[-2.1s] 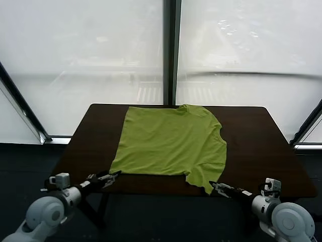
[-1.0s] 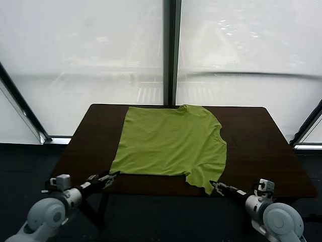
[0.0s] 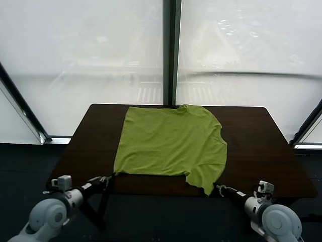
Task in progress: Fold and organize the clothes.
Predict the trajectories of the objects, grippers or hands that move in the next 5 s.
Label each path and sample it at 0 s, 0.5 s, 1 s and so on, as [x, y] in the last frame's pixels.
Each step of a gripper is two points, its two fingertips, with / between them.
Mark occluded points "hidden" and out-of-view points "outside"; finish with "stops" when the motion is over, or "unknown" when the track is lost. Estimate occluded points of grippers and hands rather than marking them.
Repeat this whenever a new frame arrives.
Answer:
green T-shirt: [173, 144] [175, 149] [176, 154] [176, 150] [175, 143] [175, 140] [176, 138] stops
robot's left gripper: [116, 172]/[117, 172] [113, 174]/[115, 174] [111, 175]/[112, 175] [111, 165]/[112, 165] [113, 156]/[114, 156] [115, 145]/[116, 145] [119, 141]/[120, 141] [120, 137]/[121, 137] [120, 133]/[122, 133] [111, 139]/[125, 138] [116, 154]/[130, 153]
robot's right gripper: [219, 186]/[217, 185] [220, 194]/[219, 194] [223, 182]/[222, 182] [226, 160]/[225, 159] [227, 149]/[226, 149] [226, 140]/[225, 140] [221, 135]/[220, 134] [220, 135]/[219, 135] [225, 136]/[214, 132] [239, 150]/[223, 149] [237, 155]/[220, 156]

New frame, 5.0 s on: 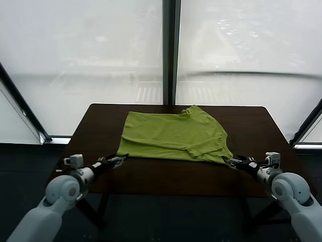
green T-shirt: [176, 137] [176, 137] [176, 137] [176, 137] [174, 141] [172, 148] [169, 154] stops
robot's left gripper: [116, 154]/[130, 153] [115, 154]/[129, 153] [115, 153]/[128, 152] [122, 153]/[123, 153] [116, 157]/[118, 157] [112, 167]/[114, 167] [108, 176]/[109, 176] [97, 171]/[114, 171] [96, 138]/[110, 136] [112, 127]/[124, 126] [119, 130]/[131, 129]
robot's right gripper: [237, 155]/[220, 156] [232, 158]/[220, 159] [227, 158]/[225, 158] [229, 159]/[228, 159] [232, 165]/[231, 166] [233, 173]/[232, 173] [238, 173]/[224, 175] [239, 142]/[224, 143] [229, 117]/[215, 118] [216, 113]/[203, 114] [211, 118]/[198, 119]

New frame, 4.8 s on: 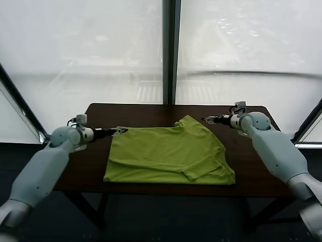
robot's left gripper: [117, 129]/[129, 128] [121, 128]/[133, 128] [119, 121]/[131, 121] [115, 124]/[127, 124] [114, 125]/[127, 124] [117, 125]/[124, 125] [120, 125]/[123, 125] [119, 125]/[121, 124] [117, 121]/[120, 121] [113, 120]/[115, 120] [109, 123]/[111, 123]
robot's right gripper: [212, 117]/[199, 119] [209, 118]/[196, 119] [207, 118]/[194, 119] [206, 119]/[193, 120] [205, 119]/[195, 120] [202, 120]/[199, 120] [201, 120]/[199, 120] [201, 116]/[200, 116] [203, 114]/[202, 114] [209, 112]/[208, 112] [219, 118]/[218, 118]

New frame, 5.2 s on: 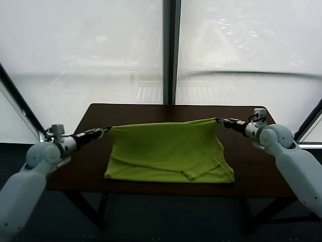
green T-shirt: [169, 153] [169, 161] stops
robot's left gripper: [111, 128]/[113, 128] [113, 142]/[115, 142] [111, 153]/[114, 153] [110, 159]/[112, 159] [108, 163]/[111, 163] [97, 155]/[110, 154] [101, 146]/[114, 144] [103, 147]/[116, 145] [108, 147]/[119, 145] [113, 147]/[115, 147] [110, 145]/[111, 144]
robot's right gripper: [221, 126]/[220, 126] [218, 147]/[216, 148] [219, 154]/[218, 155] [218, 160]/[216, 160] [221, 156]/[214, 159] [232, 142]/[217, 145] [230, 140]/[215, 142] [226, 141]/[212, 142] [224, 141]/[212, 142] [219, 142]/[217, 142] [220, 141]/[219, 141]

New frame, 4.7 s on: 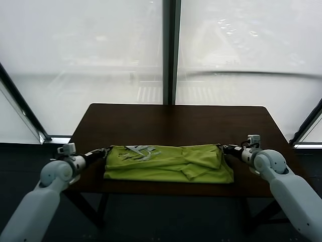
green T-shirt: [169, 163] [168, 162] [168, 161] [168, 161] [168, 161] [168, 161] [168, 161] [164, 161] [155, 161] [146, 160] [153, 160]
robot's left gripper: [113, 145]/[114, 145] [110, 145]/[111, 145] [99, 141]/[111, 138] [97, 152]/[108, 149] [98, 159]/[110, 158] [111, 161]/[122, 159] [115, 158]/[126, 157] [118, 157]/[120, 157] [94, 152]/[96, 152] [97, 150]/[99, 150] [132, 146]/[134, 146]
robot's right gripper: [220, 141]/[219, 141] [219, 141]/[217, 141] [229, 126]/[215, 130] [241, 118]/[224, 128] [254, 123]/[235, 133] [255, 123]/[236, 132] [254, 121]/[235, 131] [256, 117]/[236, 126] [251, 122]/[231, 130] [262, 125]/[241, 134] [270, 136]/[247, 145]

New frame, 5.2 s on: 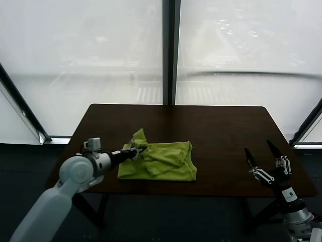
green T-shirt: [157, 160] [159, 160] [162, 161] [164, 161] [165, 162] [165, 162] [165, 162] [165, 162] [165, 162] [166, 161] [168, 159]
robot's left gripper: [145, 146]/[147, 146] [167, 149]/[169, 149] [172, 152]/[174, 152] [178, 156]/[180, 156] [179, 158]/[190, 157] [175, 149]/[190, 148] [133, 139]/[148, 138] [122, 141]/[137, 140] [120, 142]/[135, 142] [120, 144]/[134, 143] [118, 145]/[133, 144]
robot's right gripper: [271, 139]/[248, 146] [270, 143]/[247, 150] [269, 144]/[246, 151] [269, 145]/[246, 152] [262, 148]/[240, 155] [242, 148]/[223, 152] [216, 141]/[200, 144] [205, 142]/[191, 144] [195, 144]/[186, 145] [192, 138]/[191, 139] [190, 135]/[189, 135]

